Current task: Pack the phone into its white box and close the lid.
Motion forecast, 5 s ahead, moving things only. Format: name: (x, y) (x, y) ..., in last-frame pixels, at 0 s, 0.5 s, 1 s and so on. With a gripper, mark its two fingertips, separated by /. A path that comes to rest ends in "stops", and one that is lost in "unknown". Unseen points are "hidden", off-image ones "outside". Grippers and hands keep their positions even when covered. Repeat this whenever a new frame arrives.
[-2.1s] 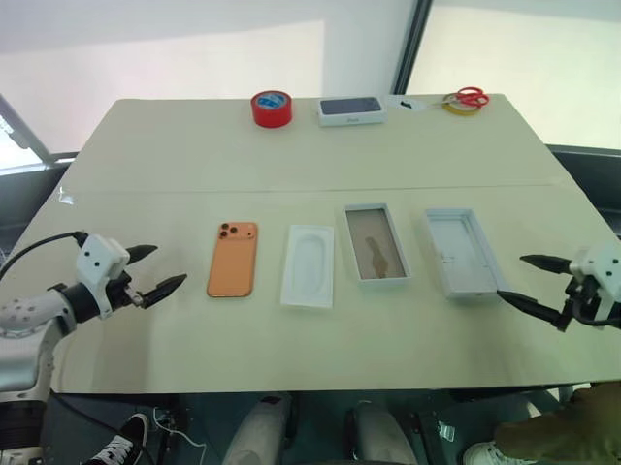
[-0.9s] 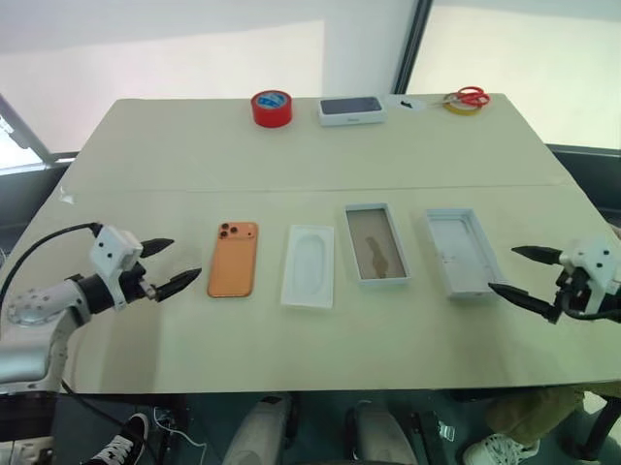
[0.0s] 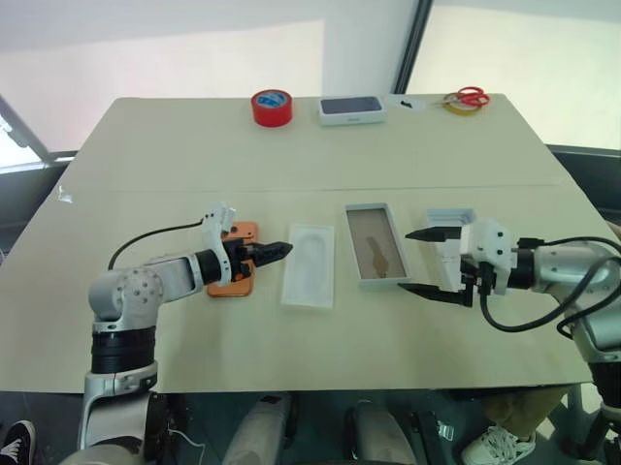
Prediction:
white insert tray: (309, 265) (311, 264) (312, 264) (312, 244) (310, 220) (313, 207) (330, 231) (342, 246) (341, 254) (339, 254) (334, 254)
white box base with brown interior: (376, 245) (379, 245) (380, 246) (369, 248) (356, 251) (344, 254) (344, 254) (343, 254) (341, 255) (339, 255) (334, 255)
left gripper: (288, 247)/(293, 246) (300, 261)/(308, 258) (292, 264)/(295, 264) (291, 247)/(293, 245) (289, 227)/(291, 225) (290, 217)/(293, 215) (308, 238)/(311, 236) (321, 244)/(325, 241) (294, 235)/(305, 235) (237, 233)/(250, 235) (215, 247)/(221, 244)
right gripper: (405, 236)/(397, 284) (406, 232)/(398, 280) (397, 248)/(392, 294) (375, 265)/(372, 299) (354, 278)/(352, 297) (349, 280)/(347, 292) (392, 248)/(387, 277) (400, 224)/(390, 250) (367, 224)/(359, 239) (328, 244)/(327, 246) (302, 236)/(302, 240)

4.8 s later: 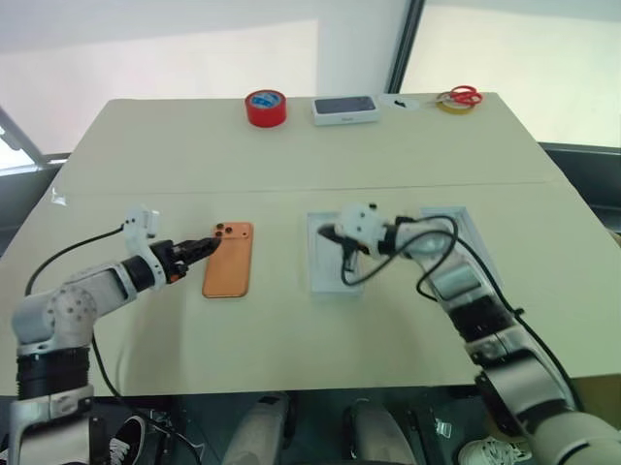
orange phone: (228, 260) (228, 260) (230, 258) (230, 255) (235, 249) (251, 237) (262, 227) (269, 218) (277, 223) (288, 237) (291, 245)
white insert tray: (334, 254) (334, 254) (334, 254) (334, 254) (333, 254) (330, 252) (325, 250) (319, 247) (302, 248) (294, 249) (292, 251)
white box base with brown interior: (334, 255) (334, 255) (334, 255) (334, 255) (333, 255) (330, 254) (325, 252) (319, 249) (302, 251) (294, 252) (292, 253)
left gripper: (215, 242)/(221, 239) (214, 254)/(222, 250) (220, 263)/(229, 258) (237, 262)/(242, 258) (239, 259)/(244, 256) (256, 247)/(260, 244) (266, 237)/(270, 234) (274, 229)/(278, 226) (282, 234)/(286, 231) (292, 246)/(297, 242) (295, 248)/(303, 241)
right gripper: (318, 230)/(317, 232) (278, 246)/(278, 252) (255, 256)/(255, 264) (255, 251)/(255, 261) (274, 240)/(272, 264) (331, 277)/(332, 319) (321, 283)/(321, 304) (310, 287)/(310, 292) (304, 269)/(302, 297) (324, 239)/(318, 276) (343, 229)/(334, 262)

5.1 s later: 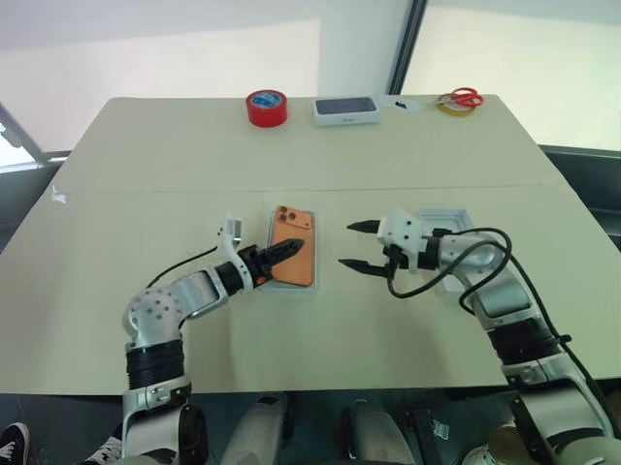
orange phone: (292, 246) (291, 250) (292, 250) (339, 258) (387, 269) (407, 275) (397, 271) (399, 271) (399, 271) (395, 270) (390, 269)
white insert tray: (291, 251) (291, 251) (292, 251) (339, 259) (387, 270) (407, 276) (397, 272) (399, 272) (399, 272) (395, 271) (390, 270)
white box base with brown interior: (291, 253) (291, 253) (292, 253) (338, 261) (387, 272) (408, 278) (397, 275) (399, 275) (399, 275) (395, 273) (390, 271)
white box lid with orange phone picture: (458, 253) (458, 253) (461, 254) (477, 263) (487, 268) (483, 264) (474, 258) (477, 259) (475, 259) (471, 256) (428, 188)
left gripper: (296, 248)/(305, 241) (272, 253)/(278, 247) (258, 252)/(259, 253) (309, 256)/(310, 258) (358, 266)/(359, 268) (376, 274)/(377, 276) (310, 232)/(322, 246) (272, 227)/(286, 267) (271, 238)/(278, 285) (272, 238)/(281, 286) (278, 249)/(282, 260)
right gripper: (346, 227)/(338, 260) (343, 228)/(335, 261) (336, 245)/(335, 248) (372, 258)/(371, 261) (413, 269)/(413, 272) (433, 272)/(433, 276) (456, 228)/(444, 257) (462, 236)/(431, 251) (447, 268)/(425, 269) (441, 259)/(433, 255) (402, 200)/(398, 198)

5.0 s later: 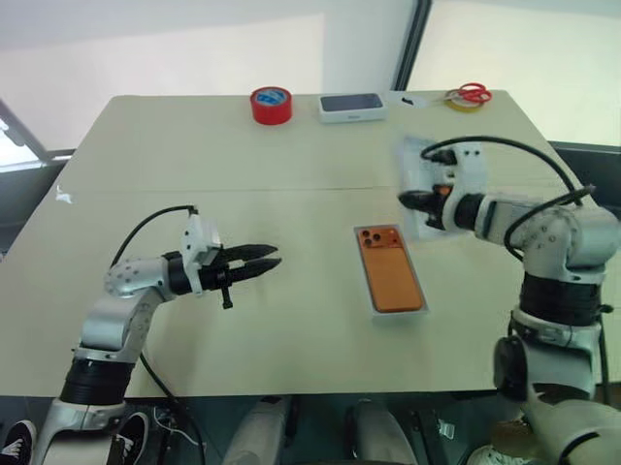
white box lid with orange phone picture: (428, 188) (342, 224) (338, 260) (351, 264) (378, 271) (384, 273) (392, 271) (400, 268) (404, 267) (399, 273) (396, 272)
left gripper: (278, 249)/(282, 260) (285, 250)/(286, 253) (318, 275)/(319, 278) (340, 262)/(341, 264) (364, 253)/(365, 255) (343, 287)/(344, 289) (354, 277)/(355, 279) (365, 267)/(365, 269) (371, 241)/(372, 244) (383, 257)/(386, 264) (279, 215)/(298, 248)
right gripper: (402, 200)/(398, 198) (336, 234)/(333, 232) (333, 264)/(330, 263) (343, 258)/(341, 255) (407, 235)/(400, 231) (423, 237)/(421, 238) (422, 235)/(421, 237) (421, 232)/(421, 235) (422, 225)/(422, 228) (417, 271)/(412, 277) (432, 241)/(414, 280)

